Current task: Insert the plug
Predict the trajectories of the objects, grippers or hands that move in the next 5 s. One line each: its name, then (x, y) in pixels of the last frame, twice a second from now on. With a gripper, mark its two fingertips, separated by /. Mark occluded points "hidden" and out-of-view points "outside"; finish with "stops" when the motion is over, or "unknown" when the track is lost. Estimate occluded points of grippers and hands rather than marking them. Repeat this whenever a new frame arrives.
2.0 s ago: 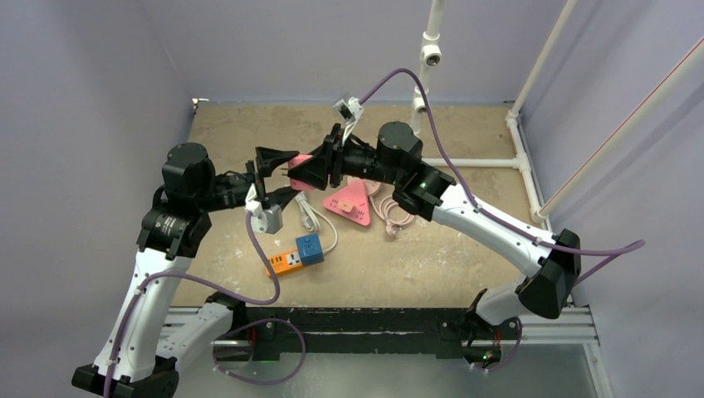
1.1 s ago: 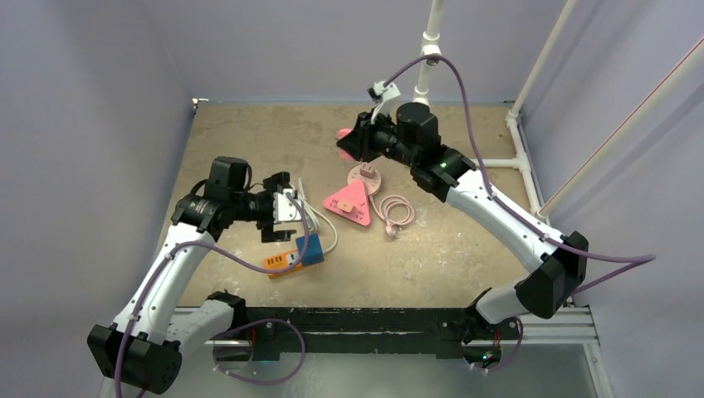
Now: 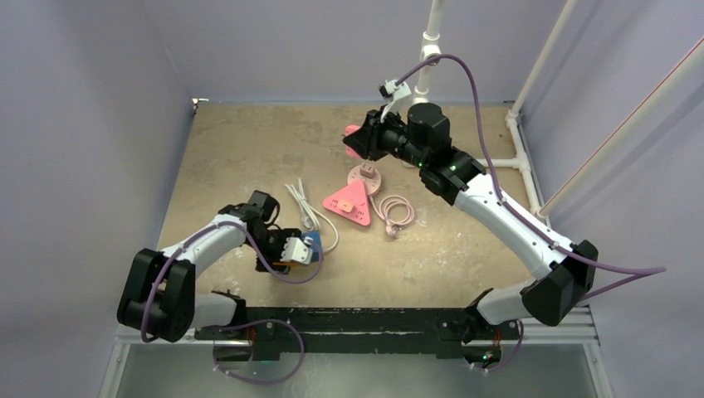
pink plug adapter: (353, 141) (351, 145) (335, 182) (320, 224) (315, 247) (315, 252) (317, 253) stops
blue cube socket: (310, 246) (312, 263) (311, 258) stops
white power cord: (311, 214) (329, 235) (331, 238) stops
robot's left gripper: (288, 250)/(281, 271) (292, 248)/(282, 262) (301, 218)/(282, 245) (275, 180)/(278, 213) (272, 180)/(284, 207) (270, 188)/(289, 201) (267, 191)/(288, 201) (266, 194)/(287, 205) (266, 196)/(287, 208) stops
robot's right gripper: (346, 137)/(350, 135) (344, 142)/(348, 140) (319, 183)/(322, 180) (309, 227)/(312, 223) (307, 240)/(311, 236) (303, 251)/(306, 247) (303, 251)/(307, 248) (308, 250)/(312, 246) stops

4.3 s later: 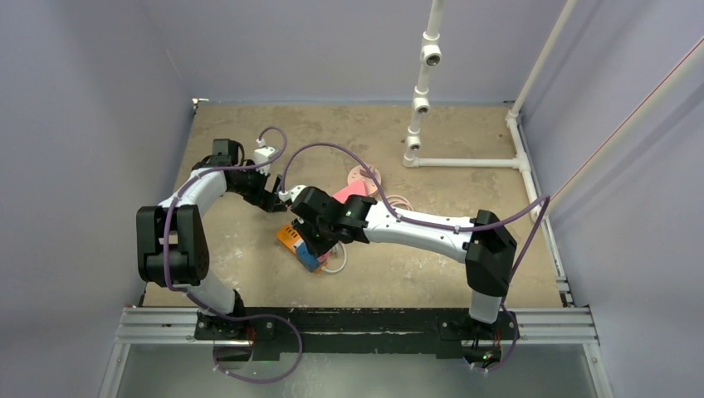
pink plug adapter: (321, 253) (321, 253) (320, 252) (317, 251) (310, 252) (306, 254) (307, 253) (307, 253) (308, 251) (307, 244) (309, 241)
robot's left gripper: (266, 197)/(286, 209) (266, 198)/(286, 210) (266, 200)/(286, 213) (268, 205)/(287, 218) (270, 207)/(287, 220) (279, 195)/(289, 212) (281, 200)/(291, 217) (281, 200)/(291, 217) (281, 207)/(290, 223) (286, 218)/(292, 234) (282, 197)/(284, 222)
robot's right gripper: (311, 249)/(315, 246) (311, 250)/(315, 246) (309, 249)/(313, 246) (303, 247)/(307, 244) (297, 250)/(301, 246) (291, 256)/(304, 244) (291, 253)/(303, 243) (298, 250)/(303, 247) (298, 248)/(303, 245) (301, 236)/(305, 233) (299, 231)/(302, 228)

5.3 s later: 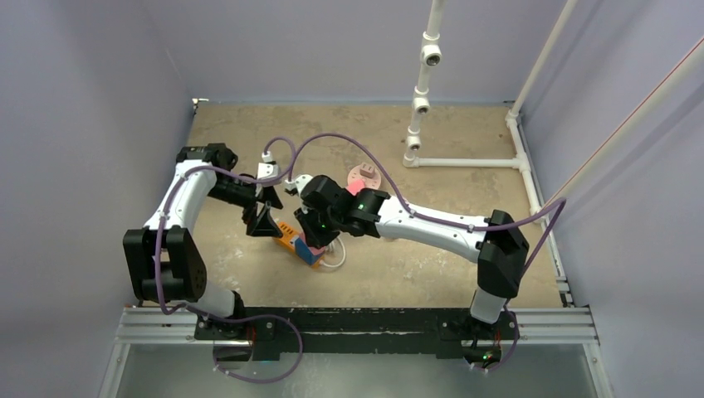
pink plug adapter: (316, 246) (316, 254) (316, 257) (312, 244) (309, 226) (311, 216) (313, 207) (312, 206) (313, 209) (318, 212) (324, 210)
orange power strip: (298, 244) (290, 250) stops
blue cube socket: (309, 250) (301, 255) stops
robot's left gripper: (284, 207)/(283, 234) (305, 215)/(299, 244) (313, 227)/(302, 258) (310, 223)/(304, 246) (308, 235)/(306, 243) (311, 232)/(310, 236) (319, 216)/(317, 220) (319, 212)/(317, 217) (319, 211)/(313, 224) (316, 205)/(313, 217) (317, 207)/(316, 210)
robot's right gripper: (309, 240)/(313, 237) (305, 246)/(309, 243) (312, 259)/(315, 255) (306, 246)/(309, 242) (299, 229)/(302, 225) (306, 209)/(316, 198) (316, 201)/(326, 191) (314, 202)/(323, 193) (310, 201)/(312, 199) (316, 208)/(318, 205) (317, 210)/(326, 201)

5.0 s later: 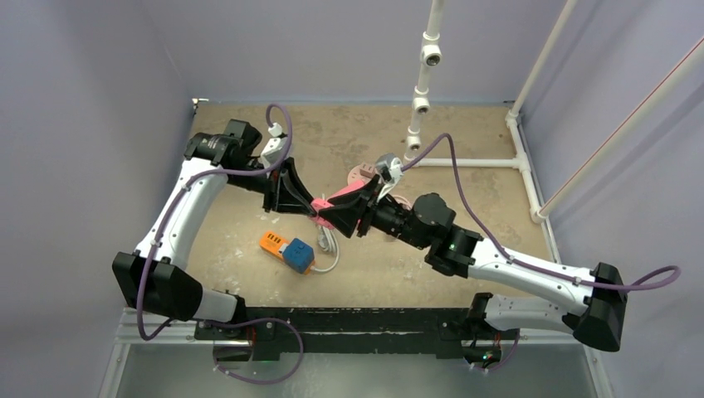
pink plug adapter: (323, 211) (326, 204) (326, 200) (326, 200) (325, 203) (327, 209) (341, 209) (343, 208) (348, 207) stops
orange power strip: (287, 252) (287, 252) (287, 252) (287, 252) (287, 252) (287, 252) (287, 252) (287, 252) (296, 250) (307, 248) (311, 247)
blue cube socket: (298, 255) (298, 255) (298, 255) (298, 255) (298, 255) (298, 255) (298, 255) (298, 255) (307, 254) (319, 252) (323, 251)
robot's left gripper: (318, 206)/(317, 209) (319, 198)/(318, 201) (319, 196)/(317, 199) (318, 197)/(317, 200) (318, 198)/(316, 201) (308, 193)/(303, 220) (290, 229)/(276, 262) (310, 237)/(290, 266) (312, 249)/(300, 265) (330, 244)/(316, 261) (322, 227)/(305, 257)
robot's right gripper: (319, 210)/(327, 201) (320, 206)/(327, 196) (317, 211)/(324, 203) (318, 211)/(322, 206) (316, 215)/(319, 211) (323, 218)/(326, 215) (336, 219)/(339, 217) (339, 218)/(342, 216) (344, 213)/(347, 211) stops

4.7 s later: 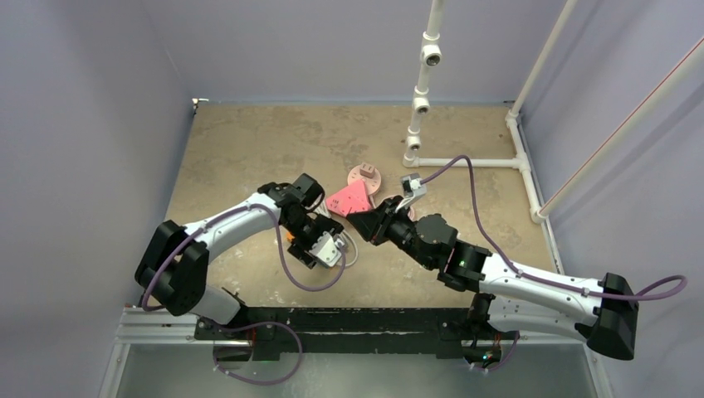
pink plug adapter: (354, 206) (347, 209) (336, 213) (325, 243) (334, 244) (340, 239) (334, 237) (325, 239) stops
robot's left gripper: (332, 239)/(315, 261) (305, 207)/(298, 242) (289, 190)/(304, 221) (295, 193)/(311, 220) (297, 197)/(312, 223) (299, 208)/(310, 234) stops
robot's right gripper: (348, 214)/(352, 213) (342, 216)/(346, 214) (328, 221)/(333, 218) (319, 252)/(323, 250) (329, 250)/(334, 248) (338, 245)/(343, 242) (329, 239)/(334, 235) (319, 244)/(323, 240) stops

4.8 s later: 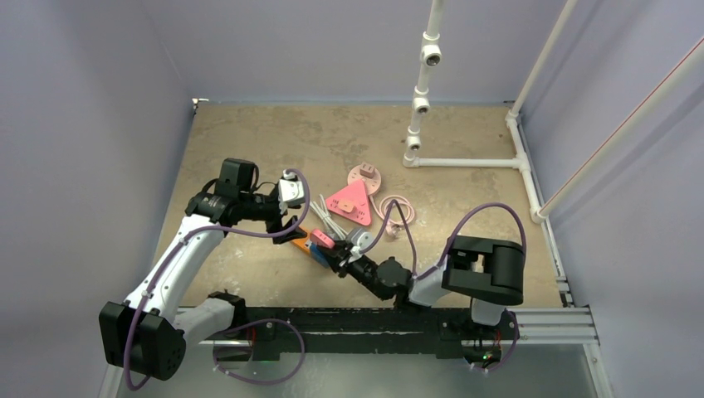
robot's left gripper: (302, 208)/(307, 234) (303, 209)/(307, 234) (305, 211)/(308, 235) (314, 217)/(315, 241) (314, 215)/(316, 239) (314, 215)/(316, 239) (314, 214)/(316, 238) (316, 208)/(320, 231) (316, 208)/(321, 230) (316, 206)/(320, 226) (307, 209)/(310, 233)

